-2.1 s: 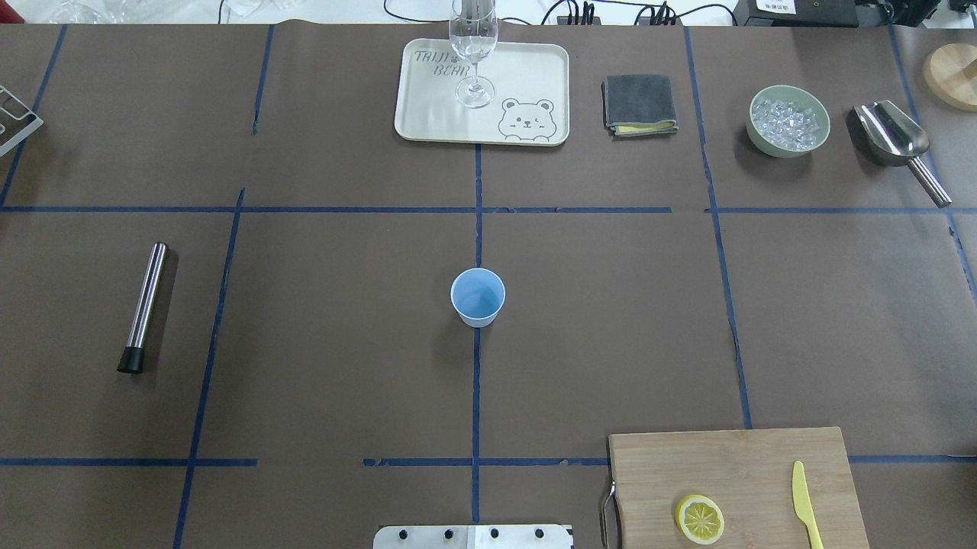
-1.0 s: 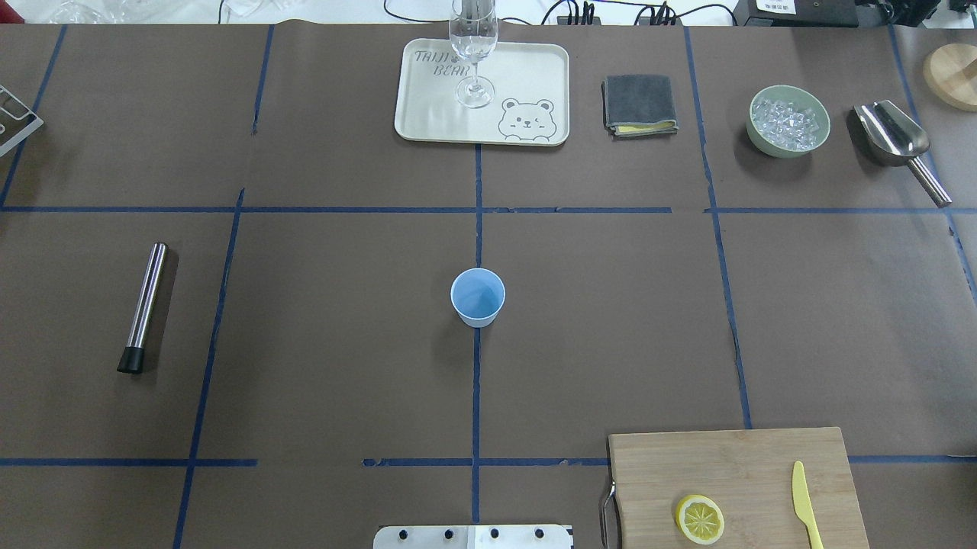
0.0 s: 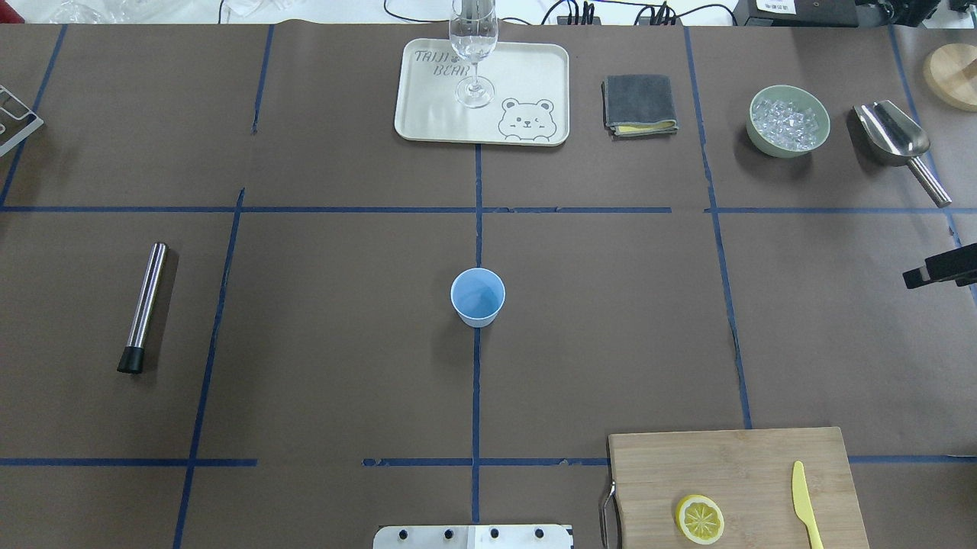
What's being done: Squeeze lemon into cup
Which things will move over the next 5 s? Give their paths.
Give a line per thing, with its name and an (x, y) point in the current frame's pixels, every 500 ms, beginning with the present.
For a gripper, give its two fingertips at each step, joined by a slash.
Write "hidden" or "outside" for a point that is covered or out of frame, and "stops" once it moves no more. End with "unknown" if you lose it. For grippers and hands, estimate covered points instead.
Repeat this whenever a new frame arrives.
lemon slice: (701, 520) (701, 520) (701, 520) (701, 520) (701, 520) (701, 520) (701, 520) (701, 520) (703, 513) (705, 503) (705, 492)
robot's right gripper: (903, 284)/(951, 282) (764, 363)/(818, 364) (694, 474)/(753, 467) (687, 515)/(747, 503) (681, 523)/(741, 511) (665, 522)/(723, 510) (671, 515)/(720, 506) (679, 511)/(720, 504) (691, 507)/(727, 501) (698, 495)/(722, 492) (699, 487)/(723, 483)

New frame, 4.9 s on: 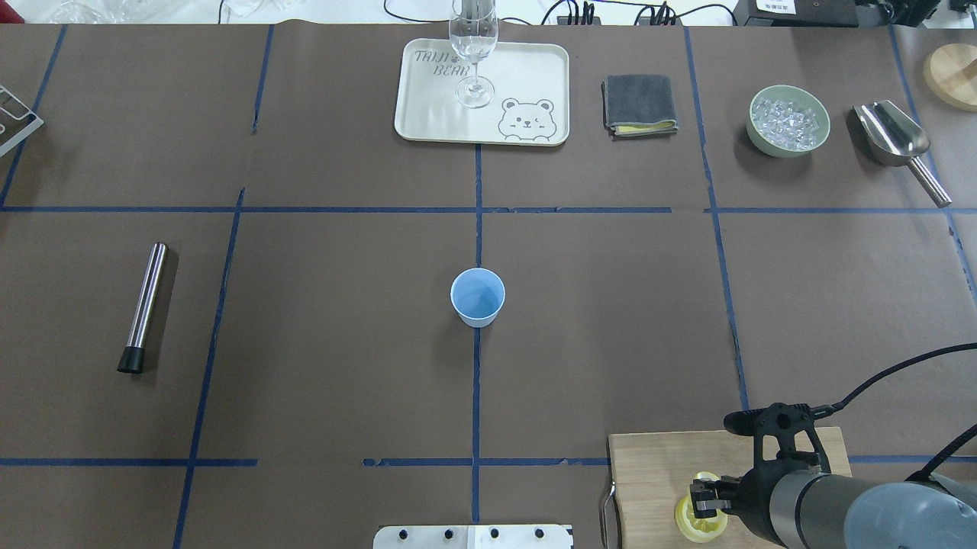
lemon slice: (705, 494) (680, 464) (616, 406) (528, 335) (485, 295) (478, 294) stops
robot's left gripper: outside outside outside outside outside outside outside outside (26, 239)/(78, 243) (93, 267)/(144, 266) (139, 279)/(186, 278)
robot's right gripper: (699, 488)/(723, 484) (688, 467)/(713, 465) (600, 392)/(625, 393) (513, 316)/(538, 319) (470, 273)/(495, 277) (467, 272)/(500, 278) (452, 281)/(507, 289) (493, 285)/(556, 295) (628, 280)/(692, 286) (681, 286)/(746, 290) (688, 288)/(753, 291)

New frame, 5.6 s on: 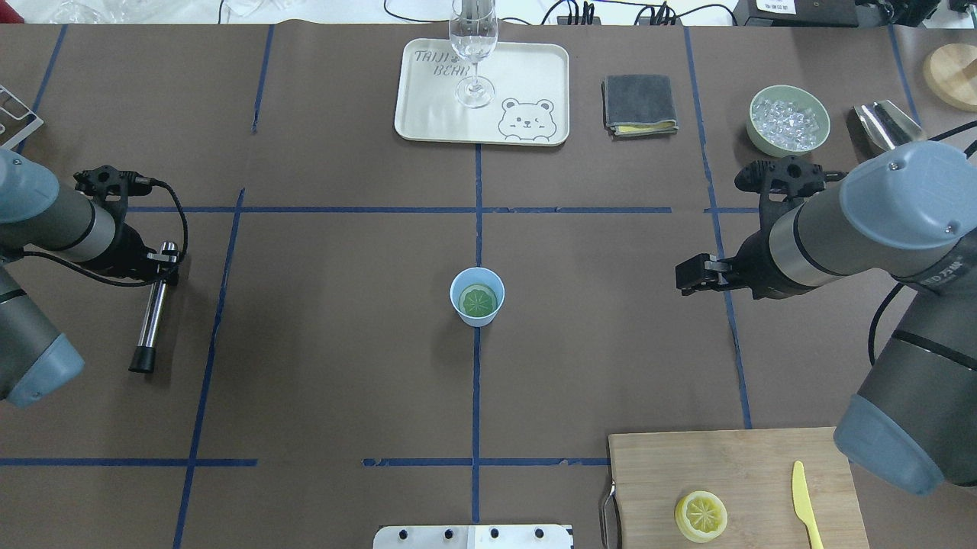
steel muddler with black tip: (154, 308) (163, 295) (205, 268) (309, 238) (423, 224) (450, 228) (468, 221) (479, 233) (479, 249) (479, 256) (479, 259)
robot's left gripper: (159, 279)/(178, 279) (171, 263)/(188, 265) (194, 223)/(211, 225) (319, 191)/(337, 196) (422, 187)/(443, 193) (451, 197)/(470, 205) (465, 187)/(483, 194) (476, 201)/(494, 209) (476, 222)/(494, 229) (476, 231)/(493, 238) (476, 234)/(493, 241)
robot's right gripper: (686, 289)/(751, 292) (686, 289)/(751, 293) (687, 288)/(753, 291) (692, 286)/(757, 290) (704, 282)/(769, 286) (715, 279)/(781, 284) (727, 282)/(792, 287) stops

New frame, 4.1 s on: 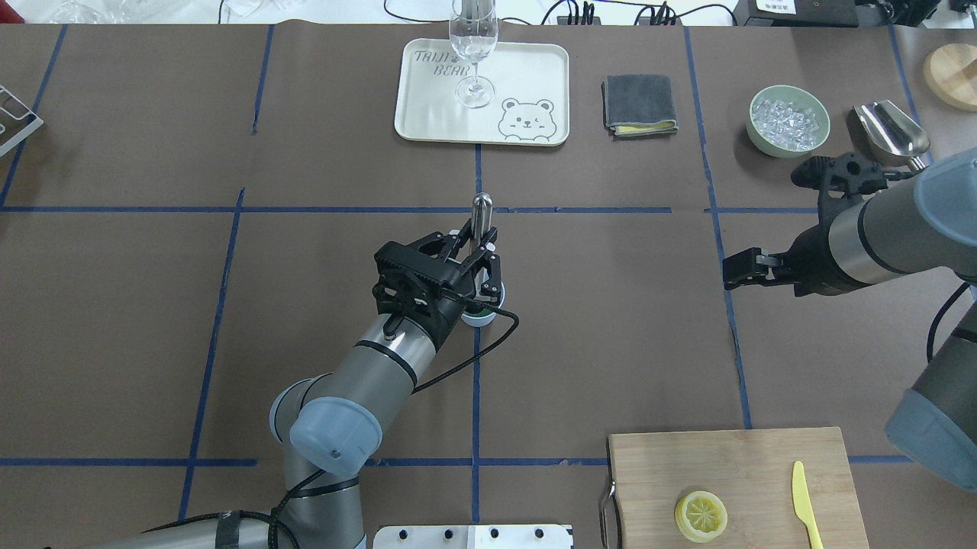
steel muddler with black tip: (479, 252) (479, 257) (480, 258) (490, 233) (484, 212) (410, 222) (302, 257) (188, 287) (116, 308) stops
robot's left gripper: (476, 224)/(494, 231) (476, 232)/(493, 239) (476, 234)/(494, 241) (495, 219)/(514, 228) (498, 172)/(518, 185) (430, 190)/(446, 201) (297, 218)/(311, 226) (153, 257)/(169, 261) (121, 278)/(138, 278) stops

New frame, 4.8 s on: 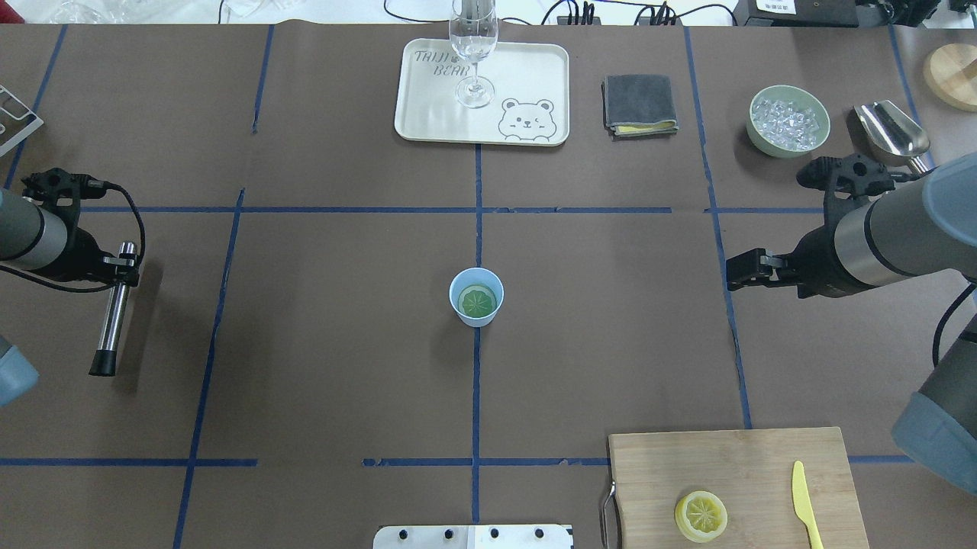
robot's left gripper: (119, 280)/(136, 280) (119, 281)/(137, 282) (120, 282)/(137, 283) (120, 282)/(138, 283) (114, 280)/(145, 281) (90, 265)/(147, 272) outside outside outside outside outside
robot's right gripper: (732, 284)/(796, 291) (732, 284)/(796, 291) (732, 284)/(797, 291) (731, 285)/(796, 291) (730, 285)/(795, 291) (740, 286)/(805, 291) (866, 266)/(930, 261) outside outside stops

